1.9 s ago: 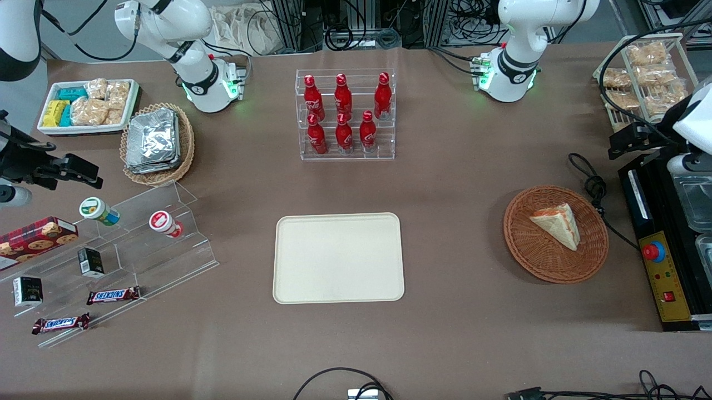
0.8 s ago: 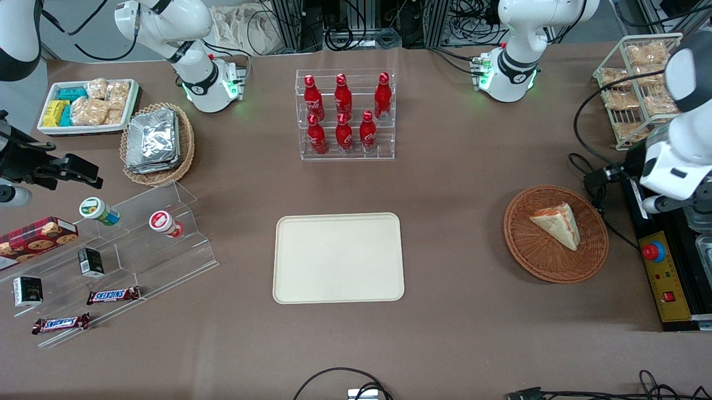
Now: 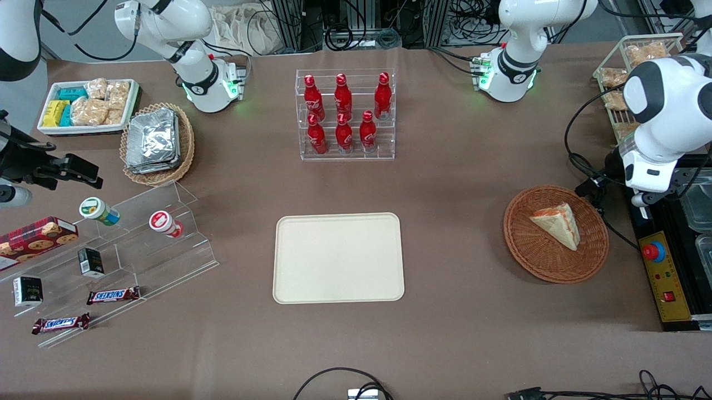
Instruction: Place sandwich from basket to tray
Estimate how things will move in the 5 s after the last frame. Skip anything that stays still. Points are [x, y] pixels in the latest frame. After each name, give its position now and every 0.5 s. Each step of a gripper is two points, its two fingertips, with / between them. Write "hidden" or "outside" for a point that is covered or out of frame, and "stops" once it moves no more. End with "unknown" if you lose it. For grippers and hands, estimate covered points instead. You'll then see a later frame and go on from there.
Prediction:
triangular sandwich: [558, 224] [558, 224] [558, 224] [558, 224] [558, 224] [559, 225] [557, 228] [536, 230] [497, 235] [450, 240] [405, 245]
gripper: [579, 193]/[604, 176] [569, 202]/[590, 184] [562, 214]/[581, 195] [550, 224]/[568, 205] [548, 224]/[567, 206] [551, 221]/[564, 210] [555, 220]/[561, 215] [546, 216]/[551, 214] [505, 216]/[511, 216] [458, 217]/[465, 217] [400, 227]/[406, 227]

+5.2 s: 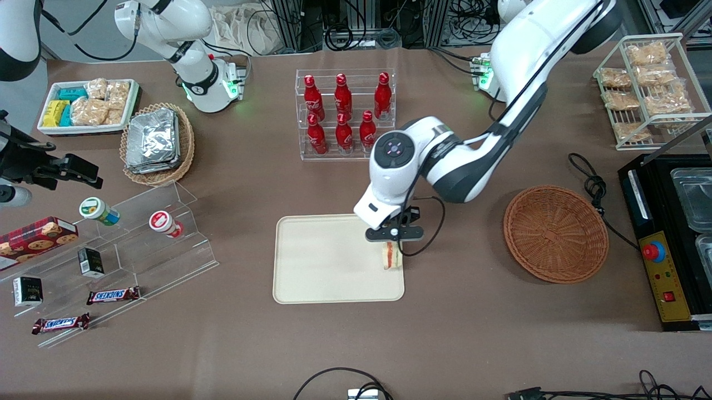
gripper: [389, 228]/[394, 228] [382, 230]/[388, 230] [377, 232]/[382, 232] [375, 234]/[386, 234] [365, 237]/[395, 235] [388, 241]/[422, 234] [447, 248]/[483, 231] [470, 250]/[506, 230] [489, 249]/[526, 230] [527, 229]/[567, 213] [568, 184]/[611, 176]

